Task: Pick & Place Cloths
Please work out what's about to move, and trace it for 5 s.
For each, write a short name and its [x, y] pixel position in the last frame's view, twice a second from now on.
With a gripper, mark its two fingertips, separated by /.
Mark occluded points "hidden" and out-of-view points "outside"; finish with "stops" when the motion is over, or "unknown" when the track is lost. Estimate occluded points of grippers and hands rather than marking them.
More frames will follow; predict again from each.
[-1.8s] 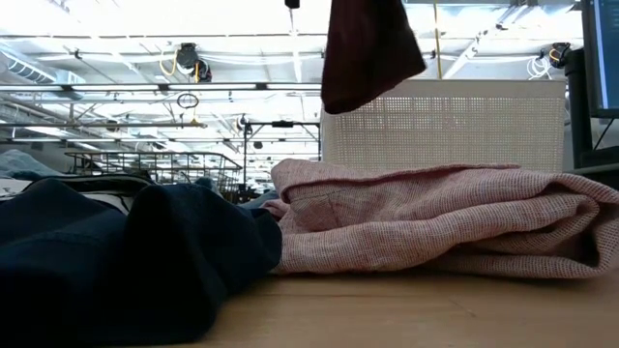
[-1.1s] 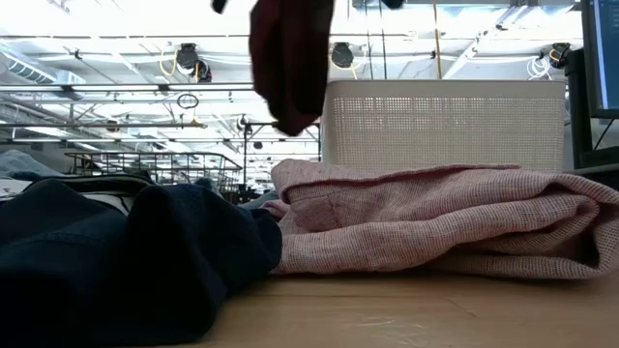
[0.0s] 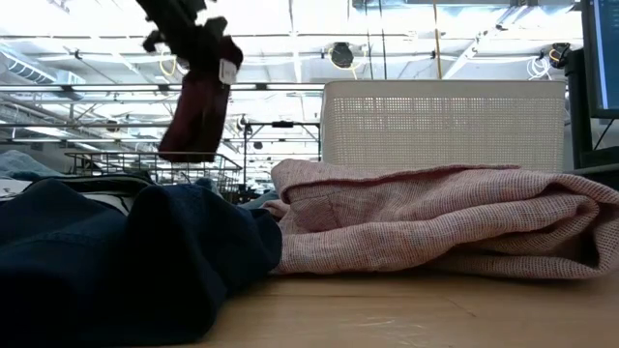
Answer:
maroon cloth: [201, 104] [197, 133] [192, 162] [192, 167] [192, 168] [192, 171] stops
robot's left gripper: [211, 69]/[211, 69] [194, 124]/[194, 124] [193, 156]/[194, 156] [166, 162]/[166, 162] [181, 167]/[183, 167] [184, 167]/[188, 167] [185, 164]/[206, 160] [203, 97]/[220, 83] [215, 41]/[223, 20] [232, 8]/outside [189, 42]/[187, 37]

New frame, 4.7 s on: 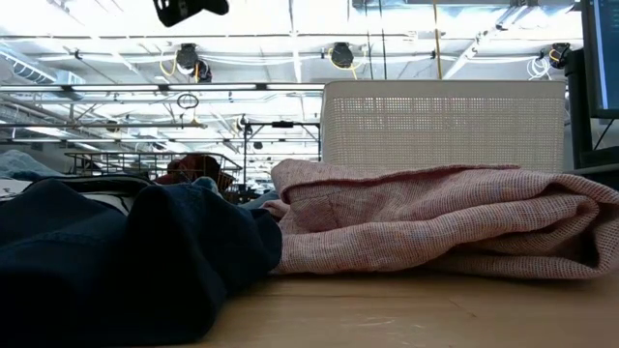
navy boxer shorts: [124, 255] [124, 255] [124, 255] [124, 255] [124, 255] [124, 255] [124, 254] [125, 253] [128, 198] [204, 110] [220, 36]
robot's left gripper: [224, 15]/[224, 14] [164, 74]/[162, 69] [133, 130]/[90, 101] [129, 175]/[68, 158] [114, 187]/[33, 179] [114, 235]/[33, 258] [120, 235]/[57, 256] [87, 247]/[85, 248] [154, 93]/[153, 92] outside outside

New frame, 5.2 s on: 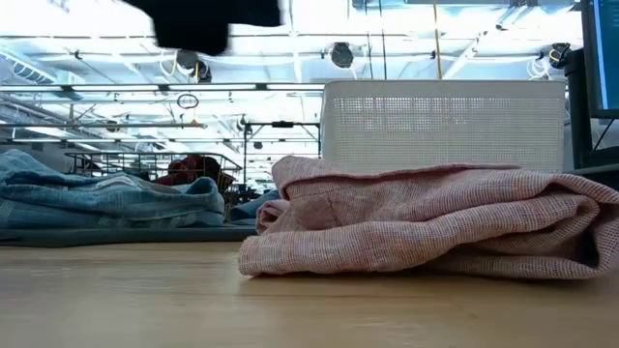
navy boxer shorts: [198, 12] [204, 15] [182, 17] [186, 35] [190, 53] [193, 71] [193, 106] [179, 128] [168, 153] [173, 167] [176, 171]
robot's left gripper: outside outside outside outside outside outside [209, 38]/[209, 38] [177, 83]/[177, 83] [167, 117]/[167, 117] [191, 156]/[191, 156] [190, 159]/[198, 158]

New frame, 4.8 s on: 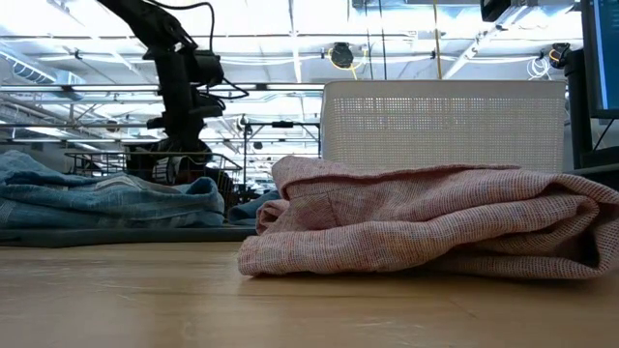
robot's left gripper: [193, 159]/[194, 159] [186, 145]/[203, 142] [189, 73]/[205, 51] [193, 23]/outside outside [204, 15]/outside [187, 13]/outside [187, 16]/outside stops

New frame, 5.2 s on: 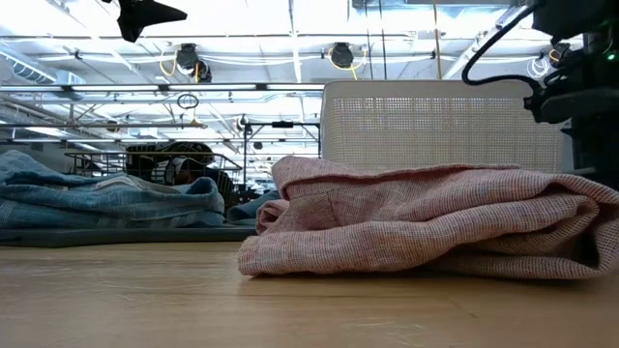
teal sock: hidden hidden hidden hidden [559, 91] hidden hidden hidden [400, 11] [421, 64] hidden
robot's left gripper: [187, 17]/outside [187, 17]/outside [188, 14]/outside [190, 8]/outside [190, 8]/outside [197, 19]/outside [208, 37]/[208, 4] [208, 37]/[208, 4] [209, 36]/[207, 5] [209, 38]/[208, 8] [210, 38]/[209, 10]
robot's right gripper: [608, 191]/outside [591, 205]/[615, 201] [613, 218]/outside outside [587, 126]/[587, 126] outside outside outside outside [431, 49]/[431, 49] [442, 105]/[442, 105]

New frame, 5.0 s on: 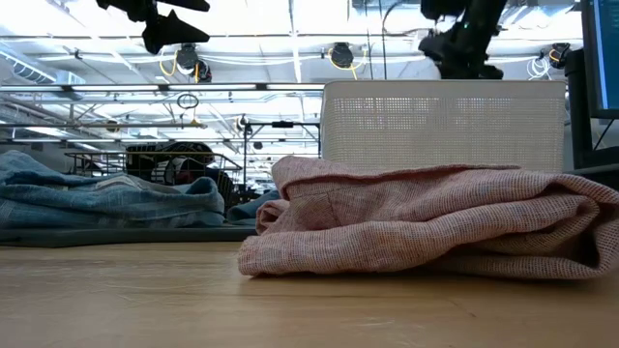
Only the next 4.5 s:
teal sock: hidden hidden hidden [340, 22] [313, 18] [286, 14] [270, 12] [268, 8] [240, 4] hidden
robot's left gripper: [210, 38]/[209, 10] [210, 38]/[208, 10] [216, 32]/[216, 3] outside outside outside outside outside outside outside
robot's right gripper: [442, 105]/[442, 105] [449, 126]/[449, 126] [404, 78]/[404, 78] outside outside outside outside outside outside outside

